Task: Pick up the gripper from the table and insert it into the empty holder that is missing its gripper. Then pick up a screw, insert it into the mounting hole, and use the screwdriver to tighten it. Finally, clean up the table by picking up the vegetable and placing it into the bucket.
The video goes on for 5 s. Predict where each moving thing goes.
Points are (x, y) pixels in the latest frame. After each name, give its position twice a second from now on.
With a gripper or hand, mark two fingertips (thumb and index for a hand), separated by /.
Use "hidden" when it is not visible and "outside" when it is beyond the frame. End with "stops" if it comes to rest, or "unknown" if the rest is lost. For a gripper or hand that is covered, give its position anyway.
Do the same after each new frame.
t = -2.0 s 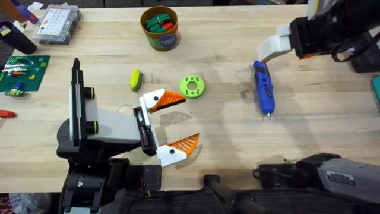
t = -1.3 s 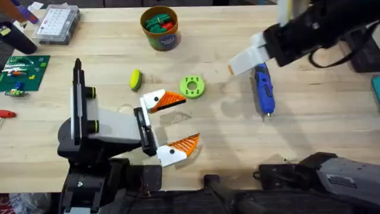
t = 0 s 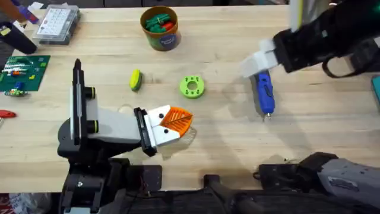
blue electric screwdriver: (264, 89) (264, 89) (264, 89) (264, 89) (262, 89) (262, 84) (262, 58) (257, 13) (233, 7) (204, 11) (180, 19)
right gripper: (245, 77)/(283, 70) (246, 76)/(281, 72) (247, 76)/(278, 75) (246, 81)/(274, 79) (250, 84)/(268, 82) (253, 78)/(269, 76) (256, 68)/(271, 67) outside outside outside outside

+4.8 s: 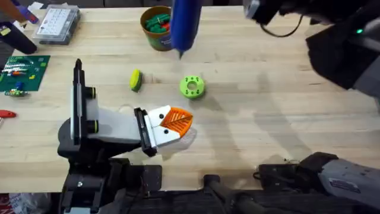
blue electric screwdriver: (186, 13) (171, 29) (156, 45) (143, 57) (142, 59) (141, 61) (139, 64) (138, 67) (139, 69) stops
right gripper: outside outside outside (136, 72)/(140, 44) (135, 75)/(139, 46) (134, 77)/(138, 48) (132, 80)/(136, 51) (132, 83)/(135, 53) stops

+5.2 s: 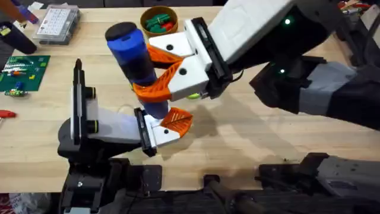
blue electric screwdriver: (139, 71) (136, 61) (175, 56) (214, 50) (245, 47) (243, 54) (241, 61) stops
left gripper: (192, 115)/(193, 117) (192, 115)/(193, 117) (192, 114)/(193, 116) (192, 113)/(193, 115) (191, 112)/(193, 116) (188, 105)/(195, 121) (185, 98)/(198, 126) (172, 85)/(191, 111) (139, 64)/(169, 72) (129, 60)/(162, 62) (129, 60)/(161, 62)
right gripper: (132, 84)/(135, 56) (130, 78)/(134, 48) (167, 69)/(172, 46) (204, 59)/(210, 44) (233, 54)/(240, 43) (230, 65)/(238, 48) (227, 75)/(236, 52) (225, 65)/(240, 43) (241, 41)/(274, 32) (246, 36)/(284, 28) (247, 35)/(285, 27)

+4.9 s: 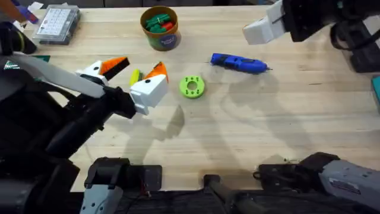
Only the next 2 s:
blue electric screwdriver: (240, 64) (240, 64) (240, 64) (243, 74) (261, 119)
left gripper: (129, 59)/(161, 61) (129, 62)/(160, 64) (123, 62)/(154, 64) (117, 63)/(149, 64) (113, 64)/(145, 65)
right gripper: (246, 36)/(284, 28) (251, 33)/(292, 26) (268, 43)/(312, 26) (276, 52)/(318, 42) (279, 60)/(319, 53)
human hand: outside outside (236, 70)/(246, 56) (240, 83)/(249, 69) (256, 130)/(269, 115)

